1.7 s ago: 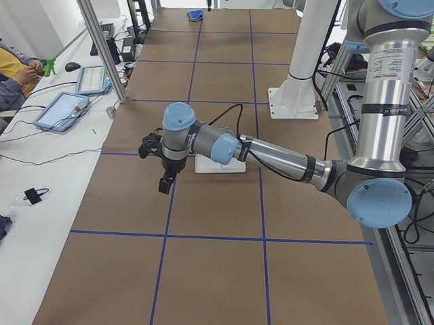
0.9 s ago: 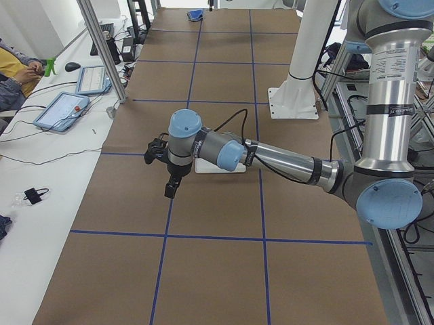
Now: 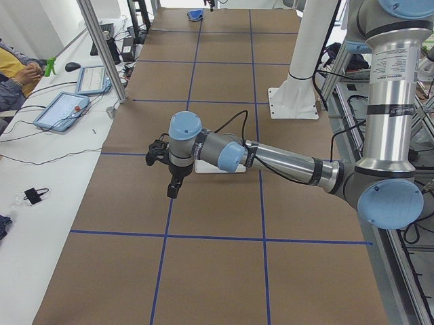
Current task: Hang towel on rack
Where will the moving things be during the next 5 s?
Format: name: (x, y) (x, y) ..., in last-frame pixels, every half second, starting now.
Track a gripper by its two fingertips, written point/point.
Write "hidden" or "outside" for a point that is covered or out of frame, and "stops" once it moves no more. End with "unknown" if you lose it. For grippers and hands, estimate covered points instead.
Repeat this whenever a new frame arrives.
blue towel: (195, 15) (195, 15) (195, 15) (195, 15) (194, 15) (193, 14) (191, 14) (190, 15) (193, 25) (195, 35) (202, 43)
robot's left gripper: (174, 196)/(183, 176) (174, 197)/(183, 177) (174, 197)/(183, 177) (174, 198)/(183, 178) (174, 198)/(183, 177) (174, 197)/(183, 177) (175, 197)/(184, 177) (178, 194)/(185, 173) (174, 165)/(178, 146) (170, 119)/(170, 101) (176, 94)/(178, 76)
robot's right gripper: (213, 13)/(207, 7) (207, 13)/(200, 8) (205, 14)/(198, 10) (205, 16)/(198, 13) (206, 18)/(199, 15) (202, 17)/(202, 17) (194, 10)/(193, 10) (189, 4)/(189, 4) (189, 15)/(189, 15) (195, 27)/(196, 27) (202, 34)/(202, 34)

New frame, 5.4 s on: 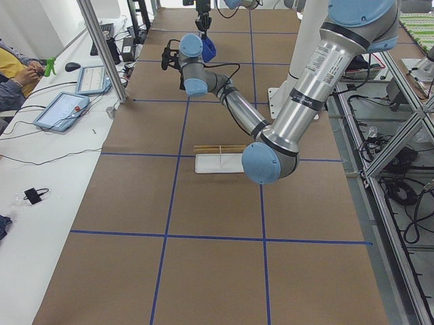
blue towel: (206, 49) (202, 53) (197, 57) (198, 58) (199, 58) (199, 58) (200, 61) (200, 69) (202, 89) (205, 112) (209, 131)
robot's left gripper: (183, 87)/(186, 69) (194, 80)/(198, 63) (200, 76)/(204, 59) (201, 74)/(205, 58) (202, 72)/(205, 59) (203, 69)/(204, 62) (204, 64)/(204, 64) (204, 65)/(204, 64) (200, 71)/(200, 71) (203, 95)/(203, 95) (208, 117)/(208, 117)
robot's right gripper: (204, 40)/(205, 40) (203, 42)/(204, 42) (198, 48)/(198, 48) (198, 49)/(198, 49) (198, 48)/(198, 48) (199, 49)/(199, 49) (200, 50)/(200, 50) (198, 49)/(201, 49) (193, 45)/(202, 45) stops

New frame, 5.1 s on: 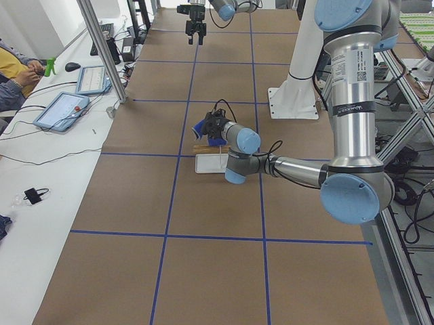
blue towel: (210, 134) (206, 137) (203, 139) (203, 143) (202, 147) (200, 151) (196, 156) (199, 155) (202, 154) stops
robot's left gripper: (208, 120)/(208, 119) (205, 124)/(205, 124) (201, 131)/(201, 131) (203, 138)/(203, 138) (204, 141)/(205, 141) (202, 145)/(205, 138) (200, 150)/(204, 137) (190, 151)/(195, 135) (158, 157)/(162, 137) (129, 177)/(137, 158) (128, 195)/(139, 176)
robot's right gripper: (191, 45)/(200, 46) (191, 45)/(200, 46) (190, 45)/(199, 45) (190, 44)/(199, 45) (189, 43)/(198, 44) (189, 43)/(198, 44) (189, 43)/(198, 44) (187, 35)/(195, 36) (184, 21)/(191, 22) (185, 12)/(189, 10) (194, 10)/(194, 5)

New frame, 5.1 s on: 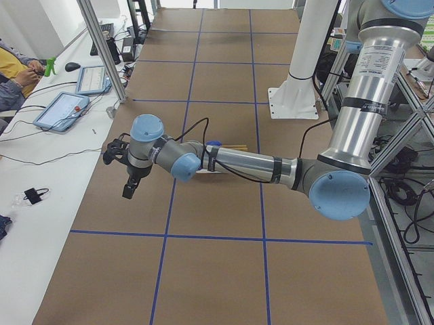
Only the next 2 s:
robot's left gripper: (129, 196)/(140, 177) (146, 203)/(155, 182) (165, 213)/(173, 191) (174, 221)/(184, 199) (176, 214)/(187, 192)
robot's right gripper: (195, 10)/(195, 5) (204, 9)/(201, 4) stops

